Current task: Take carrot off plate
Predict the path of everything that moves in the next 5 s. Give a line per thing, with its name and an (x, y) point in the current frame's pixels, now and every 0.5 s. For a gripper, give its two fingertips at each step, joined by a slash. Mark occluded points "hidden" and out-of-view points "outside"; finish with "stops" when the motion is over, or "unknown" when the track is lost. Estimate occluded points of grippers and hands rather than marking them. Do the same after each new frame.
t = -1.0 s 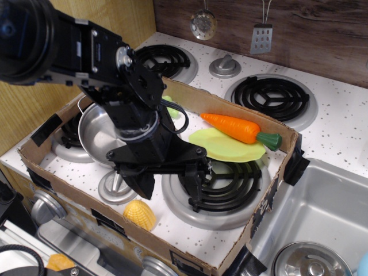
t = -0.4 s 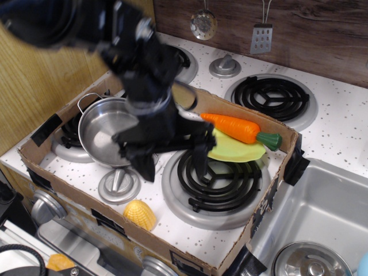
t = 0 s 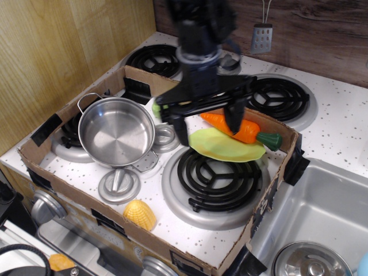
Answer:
orange toy carrot: (241, 129) (241, 129) (237, 126) (232, 121) (226, 114) (217, 106) (194, 89) (150, 75) (128, 79) (130, 88) (125, 99)
silver pot: (117, 133) (117, 133) (117, 133) (117, 133) (117, 133) (117, 133) (117, 133) (117, 133) (117, 133) (115, 135) (105, 137)
black robot gripper: (185, 145)/(235, 134) (218, 150)/(255, 125) (227, 150)/(258, 126) (230, 147)/(256, 127) (230, 137)/(252, 121) (224, 127)/(244, 114) (199, 113)/(220, 101) (152, 99)/(173, 88) (129, 103)/(148, 95) (124, 107)/(150, 97) (101, 109)/(140, 97)

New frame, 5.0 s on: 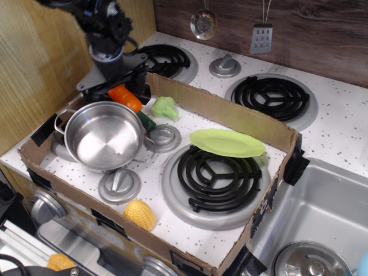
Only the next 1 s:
black robot gripper: (101, 109)/(140, 97) (128, 83)/(166, 70) (152, 69)/(192, 59)

